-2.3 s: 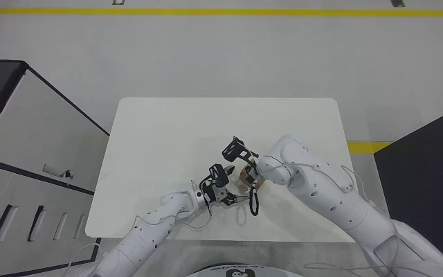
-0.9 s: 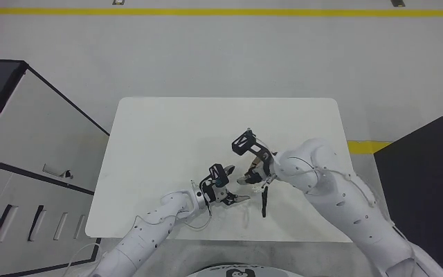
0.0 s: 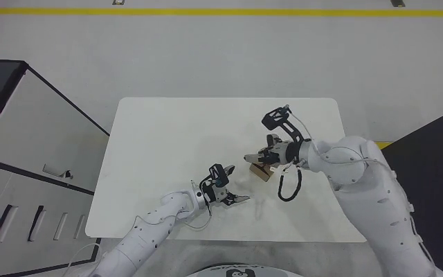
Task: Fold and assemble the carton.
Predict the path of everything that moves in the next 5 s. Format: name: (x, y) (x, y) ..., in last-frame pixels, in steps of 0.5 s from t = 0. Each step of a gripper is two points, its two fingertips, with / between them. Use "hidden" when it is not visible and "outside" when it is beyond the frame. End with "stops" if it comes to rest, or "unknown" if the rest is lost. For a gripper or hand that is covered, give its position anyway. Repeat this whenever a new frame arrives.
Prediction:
brown cardboard carton: (266, 164) (266, 164) (266, 164) (266, 164) (266, 164) (265, 166) (264, 168) (264, 169) (262, 171) (260, 172) (258, 172)
left gripper: (235, 166)/(250, 197) (236, 164)/(253, 194) (237, 162)/(256, 191) (237, 158)/(259, 184) (243, 161)/(265, 187) stops
right gripper: (244, 158)/(258, 158) (255, 149)/(268, 152) (266, 140)/(278, 146) (264, 134)/(275, 144) (257, 136)/(268, 146) (256, 137)/(266, 148) (259, 139)/(269, 151) (261, 144)/(272, 156) (261, 147)/(271, 159) (259, 146)/(270, 159) (257, 143)/(267, 156)

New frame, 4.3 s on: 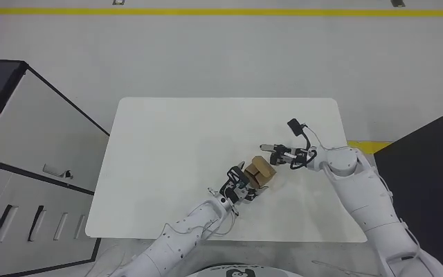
right gripper: (260, 147)/(271, 160) (258, 144)/(268, 157) (256, 145)/(267, 155) (255, 152)/(267, 155) (255, 159)/(265, 158) (255, 167)/(264, 164) (255, 167)/(263, 163) (257, 167)/(264, 163) (256, 169)/(262, 165) (255, 169)/(262, 165) (251, 170)/(262, 163)

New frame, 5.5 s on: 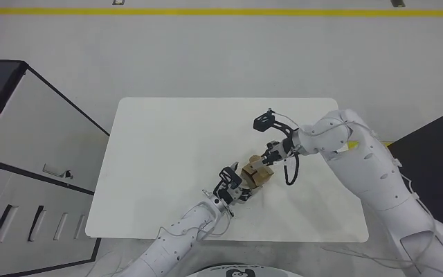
right gripper: (251, 166)/(262, 161) (254, 165)/(266, 162) (258, 164)/(269, 162) (259, 166)/(270, 164) (259, 167)/(270, 165) (259, 165)/(270, 163) (264, 161)/(270, 156) (262, 161)/(267, 153) (257, 164)/(264, 156) (254, 166)/(260, 159) (252, 168)/(257, 162)

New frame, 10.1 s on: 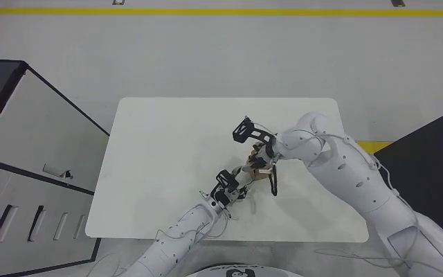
left gripper: (242, 166)/(254, 180) (238, 156)/(259, 181) (239, 151)/(261, 178) (236, 151)/(260, 176) (230, 151)/(254, 176) (229, 152)/(253, 176) (234, 154)/(256, 178) (228, 151)/(252, 175) (234, 155)/(256, 179) (237, 156)/(261, 181) (238, 155)/(261, 180)
right gripper: (242, 170)/(254, 157) (247, 167)/(261, 151) (249, 163)/(263, 154) (254, 160)/(267, 155) (261, 156)/(273, 155) (264, 153)/(276, 155) (260, 152)/(273, 155) (256, 151)/(269, 154) (252, 149)/(265, 153) (250, 149)/(263, 152) (251, 152)/(263, 152)

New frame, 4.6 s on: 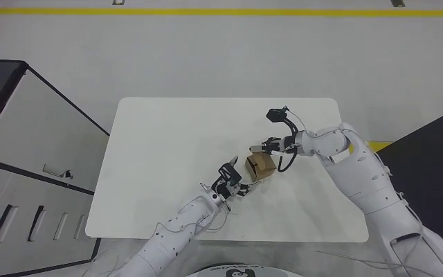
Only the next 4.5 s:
brown cardboard carton: (260, 166) (260, 165) (260, 165) (261, 165) (262, 165) (264, 164) (265, 164) (265, 163) (267, 163) (268, 161)
left gripper: (237, 157)/(262, 181) (238, 154)/(260, 180) (240, 152)/(260, 179) (243, 152)/(263, 181) stops
right gripper: (250, 149)/(263, 152) (251, 153)/(263, 152) (253, 157)/(263, 152) (254, 159)/(263, 153) (256, 160)/(264, 154) (258, 161)/(264, 155) (258, 162)/(264, 155) (257, 161)/(264, 156) (261, 160)/(267, 156) (262, 159)/(267, 155)

